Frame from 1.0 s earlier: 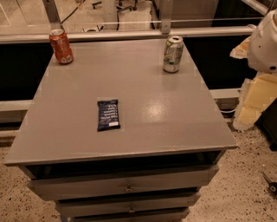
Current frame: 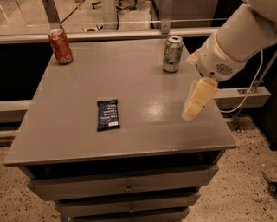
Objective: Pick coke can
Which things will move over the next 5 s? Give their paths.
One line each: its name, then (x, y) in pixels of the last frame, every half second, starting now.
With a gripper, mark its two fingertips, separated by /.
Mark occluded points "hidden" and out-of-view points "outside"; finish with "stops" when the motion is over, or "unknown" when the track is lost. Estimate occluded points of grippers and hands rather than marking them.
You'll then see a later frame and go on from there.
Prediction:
robot gripper with yellow fingers: (186, 118)/(187, 60) (151, 104)/(159, 53) (131, 94)/(146, 45) (111, 80)/(132, 39) (92, 65)/(117, 32) (77, 58)/(101, 31) (63, 55)/(86, 32) (57, 56)/(78, 34) (50, 57)/(69, 36) (50, 51)/(62, 37) (54, 47)/(61, 37)

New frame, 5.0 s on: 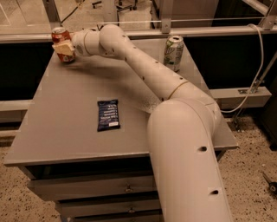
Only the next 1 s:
red coke can: (64, 45) (69, 44) (82, 47)
robot gripper with yellow fingers: (54, 47)/(61, 37) (60, 47)/(68, 36) (74, 51)/(81, 38)

